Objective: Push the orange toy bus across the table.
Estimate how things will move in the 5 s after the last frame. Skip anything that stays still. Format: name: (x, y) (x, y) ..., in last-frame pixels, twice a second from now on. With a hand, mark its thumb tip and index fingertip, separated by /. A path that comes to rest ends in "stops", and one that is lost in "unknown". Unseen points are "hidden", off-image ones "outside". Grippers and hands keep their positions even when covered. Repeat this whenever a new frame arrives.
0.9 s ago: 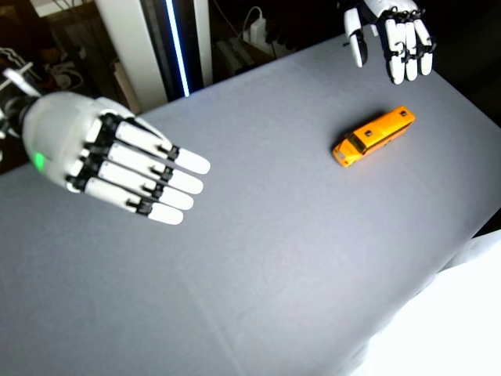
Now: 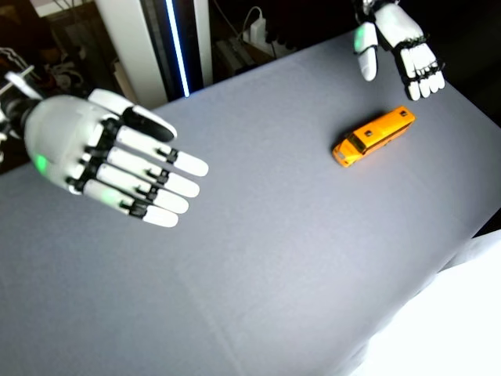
orange toy bus: (373, 136) (373, 136) (373, 137) (365, 141) (358, 144) (342, 152) (310, 169) (276, 188) (243, 205) (215, 221) (200, 230)
left robot hand: (174, 135)/(205, 170) (177, 136)/(209, 171) (176, 136)/(207, 172) (176, 136)/(208, 172) (176, 136)/(208, 172) (177, 136)/(209, 171) (177, 136)/(209, 171) (177, 136)/(208, 172) (167, 134)/(193, 163) (163, 124)/(207, 128) (177, 70)/(224, 64)
right robot hand: (369, 78)/(415, 98) (371, 95)/(413, 110) (366, 100)/(407, 110) (362, 100)/(401, 114) (357, 100)/(395, 118) (346, 106)/(383, 128) (326, 112)/(360, 140) (326, 110)/(362, 138) (355, 69)/(405, 89) (361, 53)/(416, 74) outside

